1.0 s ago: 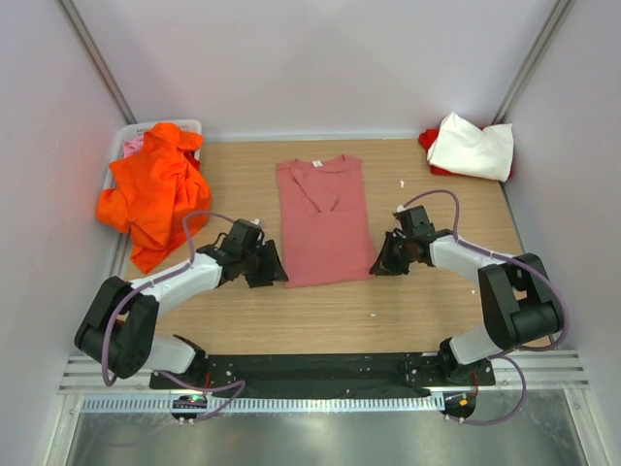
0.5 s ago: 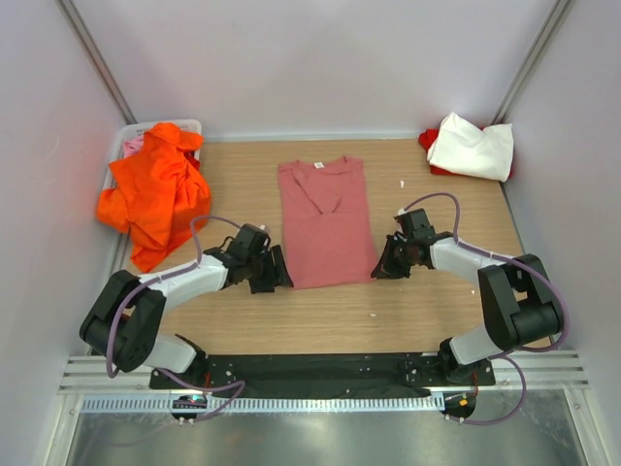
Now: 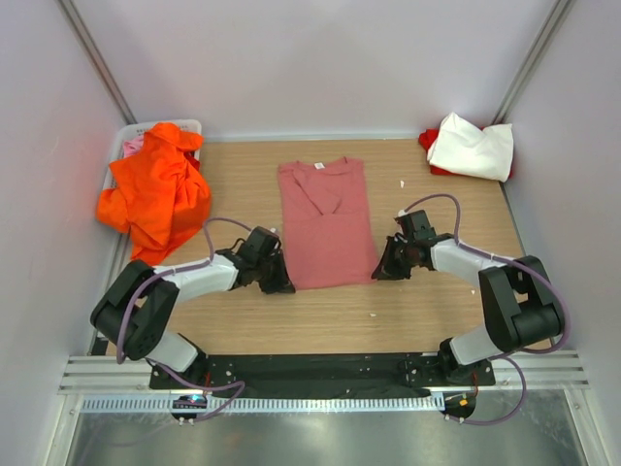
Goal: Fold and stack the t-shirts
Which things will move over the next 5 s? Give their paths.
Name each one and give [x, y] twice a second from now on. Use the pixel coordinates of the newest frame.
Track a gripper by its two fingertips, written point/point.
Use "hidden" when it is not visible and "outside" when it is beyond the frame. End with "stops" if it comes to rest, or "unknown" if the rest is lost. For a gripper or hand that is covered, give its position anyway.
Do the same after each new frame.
dusty pink t-shirt: [327, 224] [329, 229] [327, 213] [326, 209] [327, 202] [326, 200] [323, 202] [325, 202] [360, 173] [408, 141] [423, 130]
robot's left gripper: [294, 290]/[294, 290] [288, 291]/[288, 291] [288, 232]/[288, 232] [285, 190]/[285, 190] [257, 194]/[278, 178] [259, 200]/[284, 191] [250, 212]/[276, 205] stops
robot's right gripper: [374, 277]/[374, 277] [379, 279]/[379, 279] [373, 227]/[373, 227] [366, 179]/[366, 179] [357, 168]/[380, 180] [356, 171]/[375, 180] [349, 174]/[356, 178] [347, 179]/[348, 179] [378, 134]/[378, 135] [417, 104]/[417, 104] [435, 91]/[436, 92]

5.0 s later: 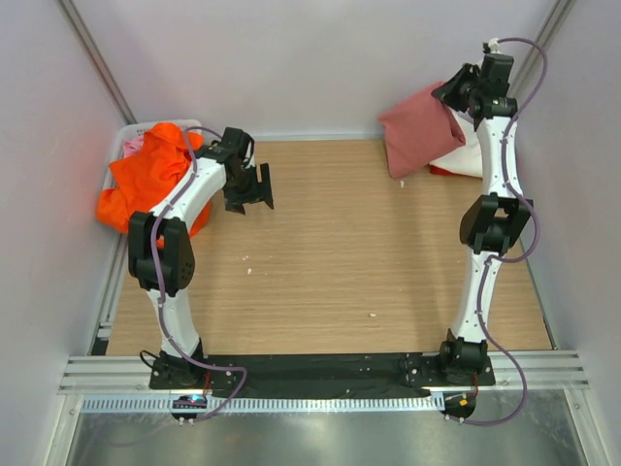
dusty pink t-shirt: [421, 130] [461, 122] [472, 131] [470, 141] stops
robot's left gripper: [249, 213]/[273, 207] [250, 214]/[274, 208] [252, 215]/[277, 209] [259, 219]/[284, 215] [258, 218]/[283, 214] [258, 219]/[283, 215] [257, 218]/[282, 214] [257, 218]/[282, 214] [255, 211]/[281, 207] [244, 202]/[271, 198] [198, 192]/[232, 185]
robot's right gripper: [436, 91]/[436, 92] [487, 85]/[488, 86] [495, 105]/[495, 105] [494, 109]/[508, 125] [543, 114]/[560, 138] [501, 100]/[504, 103] [492, 138]/[495, 140] [502, 126]/[518, 143] [533, 51]/[556, 78] [356, 229]/[381, 237] [341, 258]/[367, 261]

